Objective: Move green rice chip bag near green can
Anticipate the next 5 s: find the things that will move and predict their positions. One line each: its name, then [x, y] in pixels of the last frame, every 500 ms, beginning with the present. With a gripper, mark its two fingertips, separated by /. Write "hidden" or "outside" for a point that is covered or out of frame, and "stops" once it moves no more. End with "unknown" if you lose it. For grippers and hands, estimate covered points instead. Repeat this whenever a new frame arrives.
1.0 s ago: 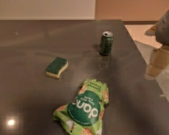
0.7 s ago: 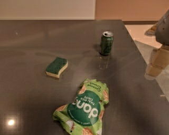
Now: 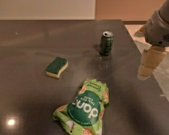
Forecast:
green rice chip bag: [83, 109] [83, 109] [83, 109] [83, 109] [83, 109] [83, 109] [86, 106] [90, 98] [96, 81] [105, 66] [112, 58]
robot gripper: [134, 36]/[142, 79] [117, 42]/[131, 84] [100, 52]/[123, 93] [85, 63]/[115, 101] [78, 72]/[110, 105] [76, 81]/[107, 108] [80, 83]/[104, 104] [87, 78]/[104, 94] [97, 65]/[108, 79] [108, 53]/[115, 66] [118, 48]/[121, 59]

